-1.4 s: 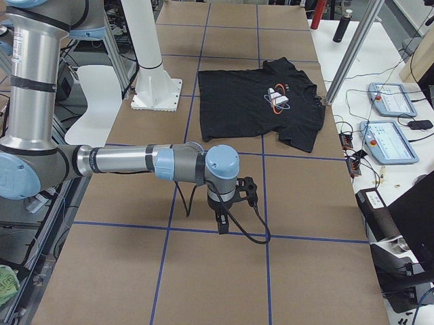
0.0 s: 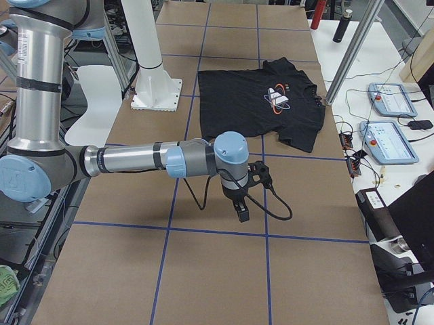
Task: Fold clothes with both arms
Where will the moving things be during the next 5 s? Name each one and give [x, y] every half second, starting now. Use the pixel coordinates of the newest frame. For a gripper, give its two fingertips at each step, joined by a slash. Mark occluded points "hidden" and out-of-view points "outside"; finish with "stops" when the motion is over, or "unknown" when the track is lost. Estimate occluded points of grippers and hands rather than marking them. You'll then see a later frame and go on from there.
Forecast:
robot's left gripper: outside outside outside [274, 5]/[268, 10] [274, 9]/[267, 13] stops
robot's right gripper: [233, 196]/[242, 218] [252, 184]/[263, 204] [273, 163]/[284, 181] [297, 151]/[306, 169] [304, 145]/[310, 162] [305, 144]/[309, 159] [307, 142]/[312, 155] [307, 146]/[311, 157] [308, 147]/[311, 155] stops

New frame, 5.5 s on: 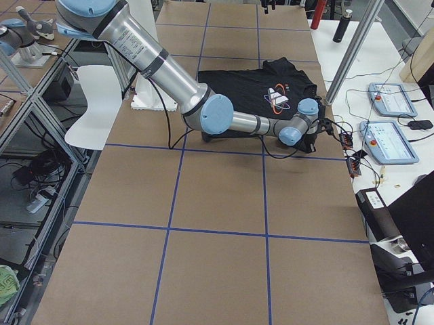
robot's left gripper: [273, 11]/[266, 15] [273, 11]/[266, 15] [273, 12]/[266, 16] [273, 13]/[266, 17] [273, 13]/[266, 17] [273, 13]/[266, 17] [273, 13]/[266, 17] [273, 13]/[266, 17] [273, 13]/[266, 17] [275, 14]/[271, 17] [281, 22]/[280, 26]
robot's right gripper: [309, 150]/[309, 152] [312, 148]/[312, 148] [306, 134]/[306, 134] [302, 115]/[302, 115] [298, 103]/[298, 103] [295, 98]/[295, 98] [295, 95]/[295, 95] [295, 92]/[295, 92] [295, 88]/[295, 95] [299, 87]/[300, 98] [295, 106]/[299, 119]

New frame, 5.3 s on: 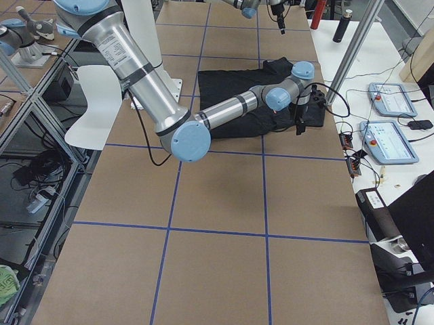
robot's left gripper: [283, 29]/[283, 34] [285, 45]/[285, 51] [285, 53]/[286, 59] [286, 56]/[286, 60] [285, 57]/[285, 60] [285, 57]/[285, 60] [285, 58]/[285, 61] [285, 60]/[285, 60] [287, 59]/[287, 59] [291, 61]/[291, 61] [286, 75]/[286, 75]
robot's right gripper: [293, 119]/[298, 133] [285, 147]/[293, 163] [283, 155]/[292, 171] stops

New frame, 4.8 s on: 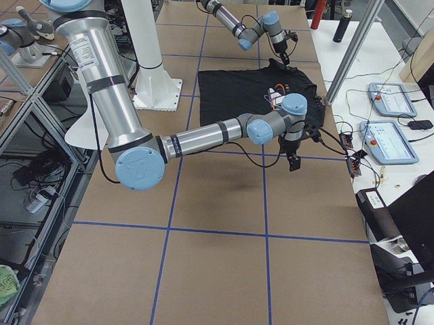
robot's left gripper: [288, 71]/[288, 71] [287, 80]/[287, 80] [290, 80]/[290, 80] [288, 77]/[292, 81] [276, 71]/[279, 76] [252, 70]/[251, 72] [222, 70]/[221, 72] [200, 69]/[200, 74] [196, 70]/[196, 76] [198, 71]/[198, 76] [200, 72]/[200, 76]
robot's right gripper: [283, 154]/[292, 170] [283, 153]/[291, 170] [283, 154]/[291, 170] [283, 150]/[291, 166] [276, 139]/[280, 155] [249, 127]/[249, 143] [224, 125]/[222, 141] [212, 126]/[210, 141] stops

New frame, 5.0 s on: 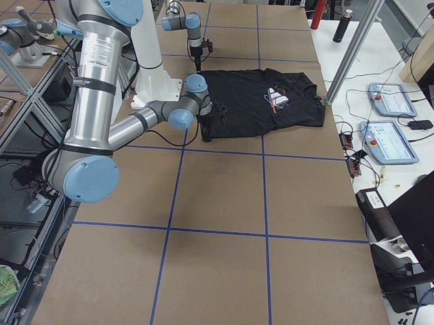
black printed T-shirt: [258, 102] [258, 102] [258, 102] [258, 102] [258, 102] [258, 102] [258, 102] [258, 102] [258, 102] [251, 100] [241, 98]
robot's left gripper: [199, 72]/[199, 76] [200, 74]/[200, 75] [201, 73]/[201, 73] [201, 72]/[201, 73] [201, 72]/[201, 72] [201, 72]/[201, 72] [201, 72]/[201, 72] [201, 72]/[201, 72] [201, 71]/[201, 71] [199, 66]/[199, 66] [193, 55]/[193, 55]
robot's right gripper: [211, 125]/[209, 141] [212, 125]/[210, 141] [211, 128]/[209, 143] [214, 128]/[213, 143] [212, 128]/[212, 141] [208, 130]/[208, 141] [206, 134]/[206, 140] [206, 135]/[206, 141] [206, 138]/[206, 139] [201, 137]/[201, 137] [181, 125]/[181, 125]

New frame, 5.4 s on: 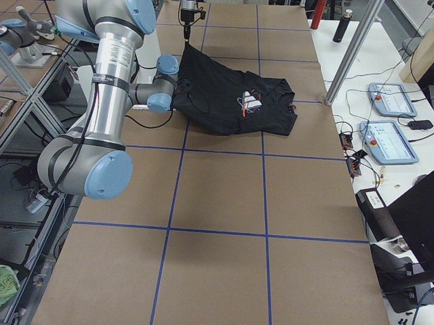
black printed T-shirt: [233, 97] [239, 100] [246, 103] [250, 104] [254, 104] [256, 104] [257, 103] stops
robot's left gripper: [187, 48]/[187, 48] [193, 43]/[193, 43] [216, 49]/[216, 49] [238, 46]/[238, 46] [252, 44]/[252, 44] [263, 49]/[263, 49] [268, 57]/[268, 57] [274, 64]/[274, 64] [275, 67]/[275, 67] stops
robot's right gripper: [168, 107]/[168, 108] [177, 103]/[177, 103] [205, 110]/[205, 111] [228, 115]/[228, 115] [246, 109]/[246, 110] [261, 107]/[261, 107] [271, 109]/[271, 109] [276, 116]/[276, 116] [278, 122]/[278, 122] [278, 127]/[278, 128] [279, 131]/[279, 131]

